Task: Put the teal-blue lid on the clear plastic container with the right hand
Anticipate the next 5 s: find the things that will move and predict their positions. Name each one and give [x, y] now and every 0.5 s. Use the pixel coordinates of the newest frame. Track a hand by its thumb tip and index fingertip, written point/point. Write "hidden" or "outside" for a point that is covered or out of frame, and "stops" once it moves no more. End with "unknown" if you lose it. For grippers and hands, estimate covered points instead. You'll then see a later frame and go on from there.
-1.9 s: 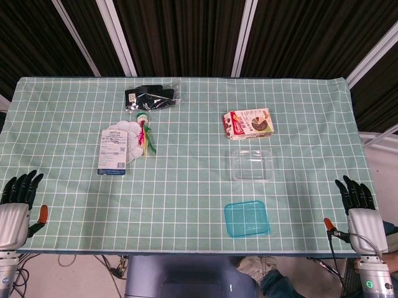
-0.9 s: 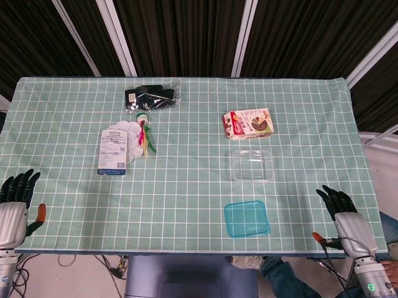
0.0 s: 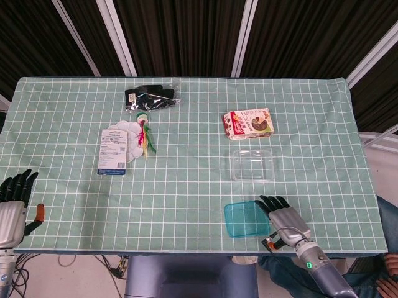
teal-blue lid: [247, 219] [247, 219] [247, 219] [247, 219] [247, 219] [247, 219] [247, 219] [246, 218] [244, 219] [245, 214] [257, 202]
right robot hand: [267, 243]/[255, 201] [254, 239]/[242, 198] [249, 239]/[237, 198] [249, 239]/[237, 198] [249, 239]/[237, 198] [249, 239]/[237, 199] [248, 239]/[236, 199] [246, 237]/[236, 197] [244, 238]/[234, 197] [246, 235]/[237, 193] [258, 224]/[250, 179]

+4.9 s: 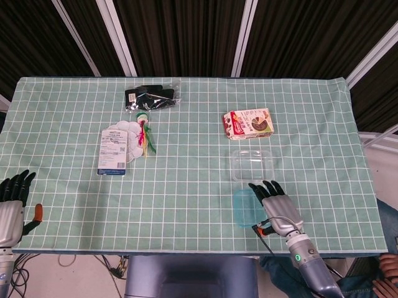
teal-blue lid: [256, 207] [261, 181] [255, 162] [251, 160] [251, 162] [253, 163] stops
left robot hand: [39, 204]/[35, 173] [37, 202]/[33, 171] [35, 201]/[30, 170] [34, 201]/[28, 169] stops
right robot hand: [257, 229]/[249, 184] [261, 203]/[254, 159] [254, 181]/[249, 139] [251, 178]/[245, 137] [251, 180]/[245, 139] [253, 182]/[247, 142] [254, 182]/[248, 142] [255, 183]/[249, 143] [254, 177]/[248, 138] [252, 166]/[249, 137] [253, 156]/[252, 148]

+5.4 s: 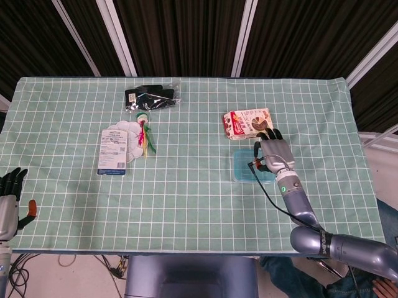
right robot hand: [256, 160]/[256, 156] [260, 169]/[261, 166] [265, 175]/[265, 171] [268, 179]/[268, 175] [267, 180]/[267, 177] [267, 180]/[266, 177] [264, 166]/[264, 164] [262, 153]/[261, 150] [263, 154]/[263, 151] [265, 156]/[265, 154] [261, 157]/[261, 155]

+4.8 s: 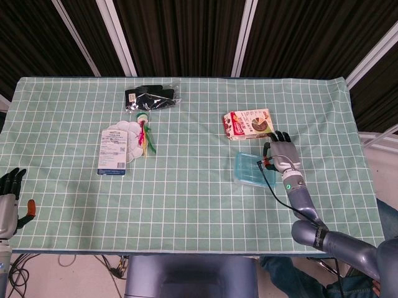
right robot hand: [265, 158]/[264, 156] [256, 157]/[255, 155] [248, 180]/[246, 178] [247, 184]/[246, 181] [246, 183]/[245, 181] [245, 183]/[244, 181] [252, 159]/[252, 157] [247, 157]/[246, 155] [242, 161]/[241, 159] stops

